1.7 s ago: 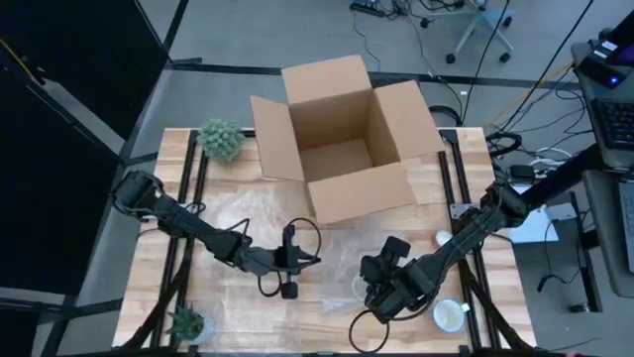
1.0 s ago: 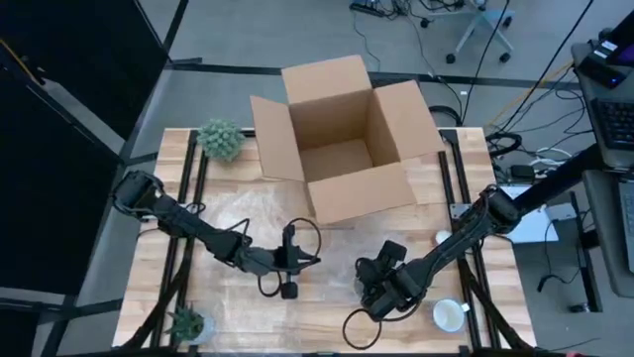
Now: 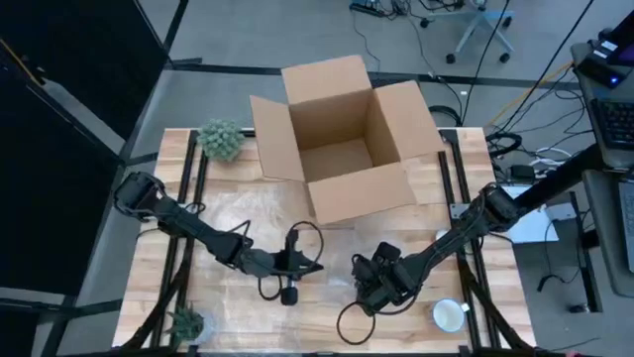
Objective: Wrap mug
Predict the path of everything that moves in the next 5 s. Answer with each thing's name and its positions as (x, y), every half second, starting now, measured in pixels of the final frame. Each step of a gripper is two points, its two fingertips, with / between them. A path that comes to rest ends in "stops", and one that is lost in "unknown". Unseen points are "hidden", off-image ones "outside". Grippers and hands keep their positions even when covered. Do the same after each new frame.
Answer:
left gripper: (324, 266)/(324, 268) (341, 278)/(341, 280) (358, 290)/(358, 293) (360, 284)/(360, 286) (361, 284)/(361, 286) (361, 284)/(361, 286) (361, 284)/(361, 286) (361, 284)/(361, 286) (361, 284)/(361, 286) (365, 281)/(365, 284) (369, 280)/(369, 283)
right gripper: (359, 281)/(361, 285) (359, 281)/(361, 285) (359, 281)/(361, 285) (360, 273)/(365, 285) (367, 270)/(372, 288) (369, 270)/(373, 289) (369, 271)/(373, 280) (398, 271)/(400, 274) (369, 275)/(371, 278) stops

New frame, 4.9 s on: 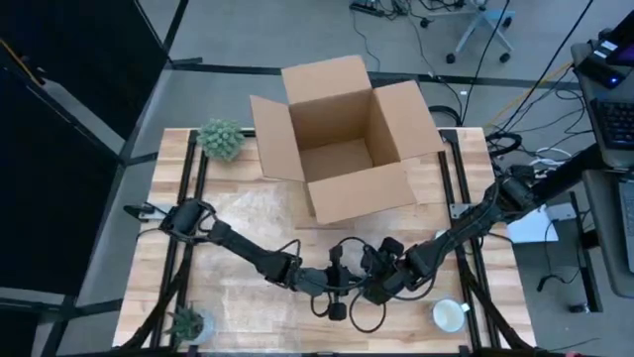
left gripper: (369, 280)/(369, 283) (369, 281)/(369, 284) (369, 283)/(369, 286) (369, 283)/(369, 286) (369, 283)/(369, 286) (371, 284)/(371, 287) (355, 282)/(355, 285) (371, 278)/(371, 281) stops
right gripper: (367, 279)/(369, 282) (372, 279)/(374, 282) (379, 274)/(382, 281) (378, 264)/(382, 276) (377, 270)/(380, 282) (371, 279)/(373, 285) (371, 279)/(373, 285) (371, 279)/(373, 285) (376, 277)/(379, 285) (374, 277)/(377, 285) (371, 279)/(373, 285)

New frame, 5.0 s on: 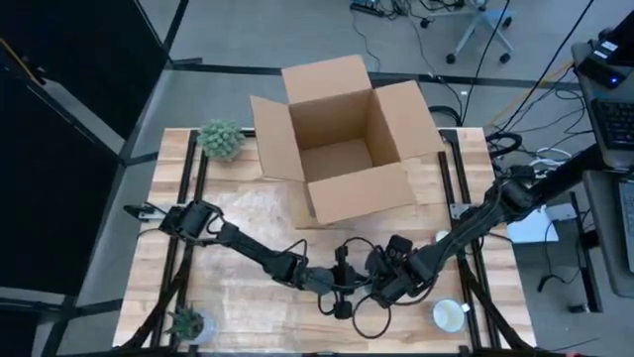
clear bubble wrap sheet: (372, 262) (372, 262) (372, 262) (372, 262) (373, 264) (373, 267) (373, 270) (373, 274) (372, 278) (370, 279) (367, 279)
left gripper: (373, 280)/(373, 283) (371, 281)/(371, 284) (363, 279)/(363, 282) (336, 262)/(339, 267) (321, 242)/(332, 257) (320, 238)/(333, 257) (321, 236)/(334, 256) (328, 230)/(338, 246) (334, 225)/(341, 238) (335, 228)/(340, 237) (336, 231)/(339, 236)
right gripper: (371, 279)/(373, 285) (369, 280)/(372, 286) (369, 282)/(371, 287) (368, 282)/(371, 287) (368, 284)/(371, 289) (370, 288)/(372, 293) (372, 292)/(374, 297) (371, 297)/(374, 302) (369, 302)/(372, 306) (364, 303)/(367, 307) (359, 304)/(362, 308)

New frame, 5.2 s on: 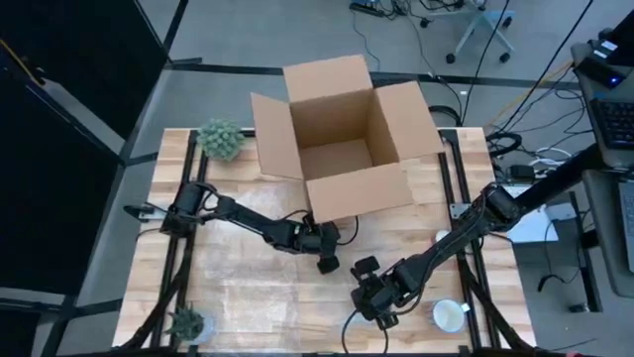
left gripper: (337, 232)/(339, 236) (337, 232)/(339, 236) (327, 238)/(331, 247) (323, 234)/(331, 249) (331, 246)/(335, 260) (355, 293)/(355, 298) (361, 289)/(358, 310) (362, 289)/(361, 310) (363, 293)/(366, 309) (367, 294)/(368, 307) (372, 290)/(371, 303)
right gripper: (358, 304)/(361, 308) (357, 302)/(360, 306) (357, 302)/(360, 306) (357, 302)/(360, 306) (357, 302)/(360, 306) (357, 302)/(360, 306) (357, 302)/(360, 306) (359, 296)/(362, 303) (370, 291)/(377, 304) (370, 293)/(377, 305) (372, 297)/(374, 302)

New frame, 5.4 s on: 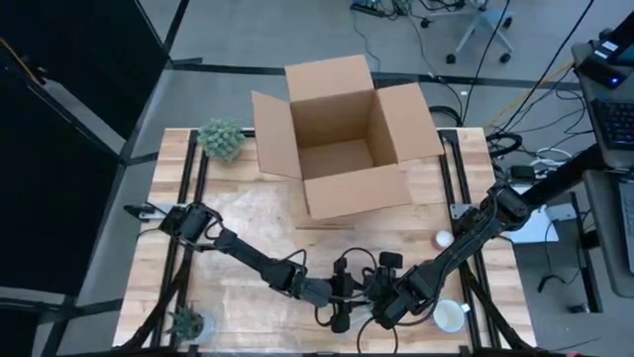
left gripper: (372, 290)/(371, 302) (371, 290)/(371, 302) (371, 290)/(371, 302) (371, 289)/(372, 302) (372, 289)/(372, 302) (372, 289)/(372, 301) (372, 289)/(372, 301) (371, 288)/(372, 300) (372, 288)/(372, 300) (353, 277)/(356, 291) (334, 265)/(340, 281)
right gripper: (372, 297)/(374, 300) (391, 287)/(392, 290) (402, 285)/(403, 288) (396, 292)/(398, 296) (384, 295)/(386, 299) (374, 297)/(376, 301) stops

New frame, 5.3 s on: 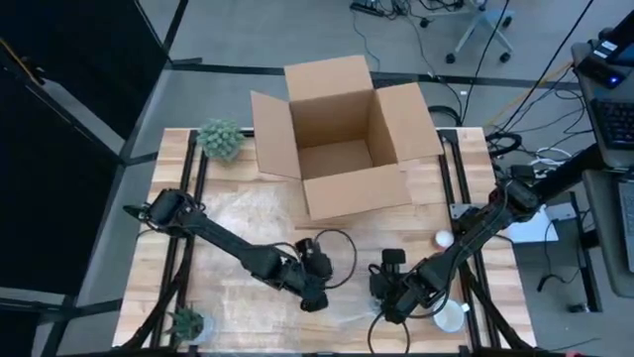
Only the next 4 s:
left gripper: (323, 259)/(331, 275) (310, 245)/(319, 259) (311, 242)/(321, 257) (317, 246)/(324, 258) (323, 249)/(327, 256) (332, 257)/(334, 261) (354, 280)/(354, 283) (372, 297)/(371, 300) (376, 301)/(375, 304)

